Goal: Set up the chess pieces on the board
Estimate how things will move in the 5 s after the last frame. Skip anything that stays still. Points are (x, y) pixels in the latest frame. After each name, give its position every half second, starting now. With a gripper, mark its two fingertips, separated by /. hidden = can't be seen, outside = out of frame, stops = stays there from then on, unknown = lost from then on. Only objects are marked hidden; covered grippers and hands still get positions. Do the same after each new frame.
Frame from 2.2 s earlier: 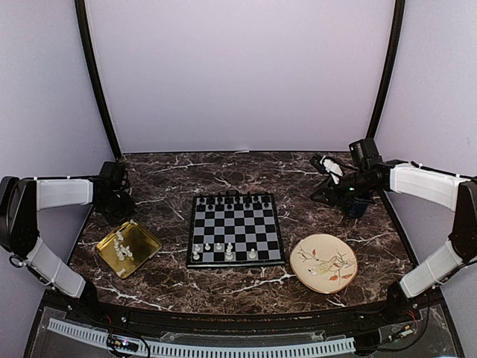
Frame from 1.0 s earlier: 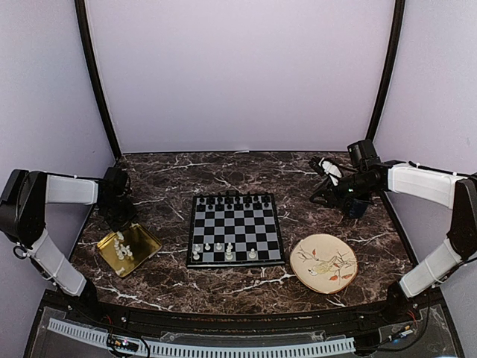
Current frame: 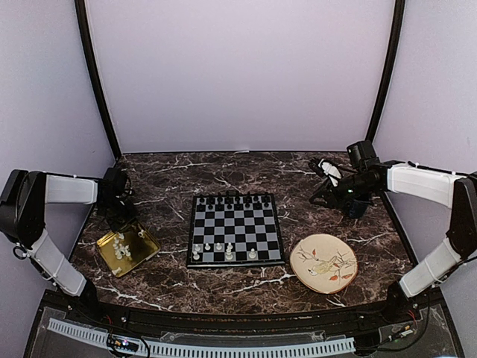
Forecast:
white pawn: (141, 233) (138, 234) (136, 234) (135, 236) (133, 237) hidden hidden (199, 201) (207, 204) (215, 207) (218, 208)
robot's left gripper: (133, 228)/(136, 225) (133, 229)/(139, 226) (134, 232)/(140, 229) (133, 233)/(139, 231) (131, 237)/(137, 235) (132, 237)/(136, 236) (148, 221)/(151, 221) (202, 208)/(204, 210) (219, 214)/(221, 216) stops
robot's right gripper: (311, 201)/(314, 195) (311, 201)/(314, 195) (310, 203)/(314, 197) (310, 203)/(314, 197) (309, 203)/(313, 197) (309, 203)/(313, 198) (303, 182)/(306, 177) (254, 180)/(256, 180) (224, 199)/(226, 201) (220, 207)/(222, 209) (220, 210)/(221, 211)

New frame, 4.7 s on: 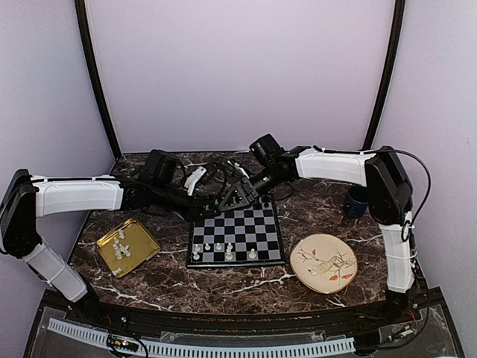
white pawn: (218, 208) (218, 208) (218, 208) (223, 215) (231, 225) (238, 236) (244, 245) hidden hidden hidden hidden
robot's left gripper: (218, 211)/(220, 213) (218, 212)/(220, 214) (218, 213)/(220, 214) (202, 194)/(211, 202) (176, 157)/(199, 166) (150, 153)/(177, 156) (147, 156)/(171, 159) (150, 157)/(172, 160) (151, 157)/(173, 161) stops
robot's right gripper: (220, 210)/(221, 211) (220, 210)/(221, 211) (220, 210)/(220, 210) (226, 212)/(227, 212) (246, 208)/(247, 207) (249, 225)/(249, 223) (244, 246)/(244, 245) (240, 245)/(240, 243) stops

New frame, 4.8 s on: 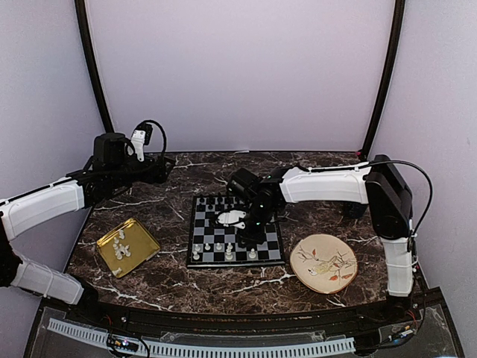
tall white chess piece: (122, 249) (122, 249) (122, 249) (122, 249) (122, 249) (122, 249) (123, 249) (129, 240) (173, 219) (220, 227) (245, 243)
robot's left gripper: (153, 159)/(174, 163) (153, 160)/(175, 163) (148, 164)/(173, 167) (131, 195)/(145, 194) (114, 231)/(127, 231) (110, 247)/(120, 247) (115, 247)/(118, 247) (122, 235)/(126, 235) (176, 210)/(179, 210) (235, 220)/(238, 223) (243, 239)/(245, 241)
robot's right gripper: (241, 247)/(241, 241) (242, 249)/(242, 243) (240, 244)/(241, 236) (275, 190)/(279, 183) (277, 200)/(279, 194) (277, 202)/(279, 195) (277, 202)/(279, 195) (276, 204)/(279, 198) (277, 205)/(279, 199) (285, 200)/(288, 194) (291, 195)/(295, 190)

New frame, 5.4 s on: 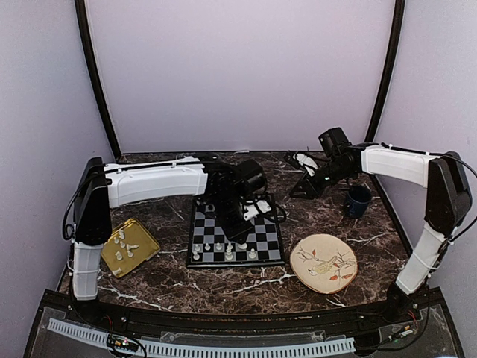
tall white chess piece: (243, 245) (243, 251) (241, 254) stops
robot's left gripper: (242, 240)/(243, 243) (241, 247)/(243, 250) (240, 250)/(242, 253) (239, 247)/(243, 255) (211, 207)/(220, 215) (118, 225)/(129, 225) (116, 249)/(125, 250) (114, 255)/(125, 256) (120, 257)/(126, 257) (117, 249)/(126, 250) (121, 249)/(126, 250)

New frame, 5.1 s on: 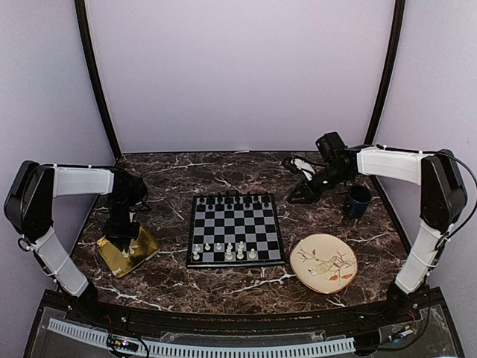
white knight: (125, 254) (125, 253) (176, 232) (206, 239) (208, 248) (206, 253) stops
robot's left gripper: (122, 251)/(126, 251) (123, 253)/(125, 253) (171, 216)/(173, 217) (210, 239)/(211, 240) (207, 249)/(208, 250) (206, 249)/(207, 251) (205, 253)/(206, 254) (205, 253)/(207, 254) (207, 252)/(208, 253) (207, 251)/(210, 254) (200, 228)/(207, 233)

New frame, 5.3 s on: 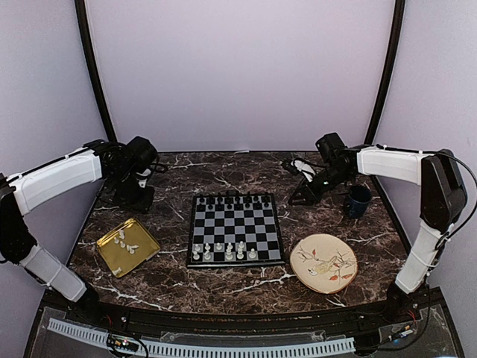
white pawn: (122, 244) (122, 244) (122, 244) (123, 245) (131, 220) (213, 215) hidden (237, 232) stops
robot's left gripper: (140, 211)/(147, 212) (119, 231)/(126, 230) (119, 240)/(125, 239) (122, 244)/(125, 243) (129, 219)/(131, 219) (213, 211)/(215, 212) (240, 226)/(242, 228) (238, 223)/(243, 226) (204, 182)/(216, 188) (158, 172)/(184, 183) (158, 169)/(184, 175)
robot's right gripper: (290, 203)/(293, 198) (289, 203)/(293, 198) (289, 203)/(293, 198) (290, 203)/(293, 198) (290, 203)/(293, 198) (291, 203)/(294, 198) (292, 203)/(296, 198) (292, 203)/(296, 197) (274, 193)/(277, 186) (235, 223)/(237, 215) (233, 229)/(235, 223)

